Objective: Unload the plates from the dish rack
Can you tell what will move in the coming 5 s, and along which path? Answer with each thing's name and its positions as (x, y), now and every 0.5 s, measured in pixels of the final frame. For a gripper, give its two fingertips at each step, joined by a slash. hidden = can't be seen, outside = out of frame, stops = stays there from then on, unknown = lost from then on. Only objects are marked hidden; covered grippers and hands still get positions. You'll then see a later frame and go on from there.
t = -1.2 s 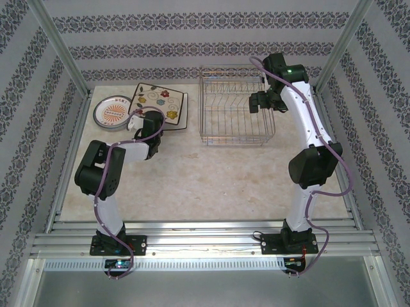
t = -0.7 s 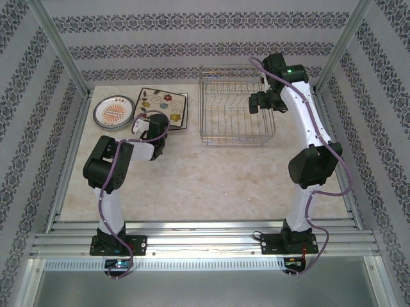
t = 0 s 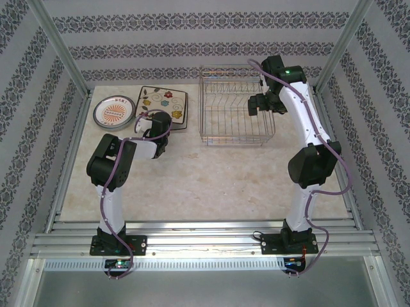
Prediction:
square floral plate: (161, 104) (162, 106) (163, 106) (163, 107) (163, 109) (163, 110) stops
robot's left gripper: (159, 116)/(159, 115) (160, 118)/(160, 117) (160, 117)/(160, 114) (161, 118)/(162, 113) (163, 121)/(163, 111) (163, 124)/(165, 109) (164, 127)/(167, 111) (160, 128)/(165, 112) (160, 131)/(166, 116) (158, 125)/(165, 109) (160, 125)/(167, 109)
robot's right gripper: (255, 113)/(280, 111) (255, 114)/(279, 112) (255, 116)/(279, 113) (254, 117)/(277, 115) (253, 119)/(276, 117) (251, 121)/(275, 119) (247, 120)/(270, 118) stops

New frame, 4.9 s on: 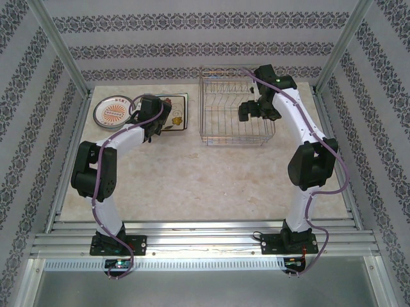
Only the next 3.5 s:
robot's left gripper: (159, 124)/(166, 108) (160, 126)/(168, 108) (160, 128)/(168, 109) (162, 133)/(171, 114) (163, 131)/(172, 113) (162, 132)/(173, 115) (143, 122)/(164, 114) (121, 135)/(145, 137)
robot's right gripper: (245, 119)/(268, 118) (244, 120)/(267, 119) (244, 120)/(267, 119) (244, 121)/(266, 120) (244, 122)/(267, 121) (246, 122)/(268, 121) (258, 119)/(282, 118) (271, 147)/(295, 147)

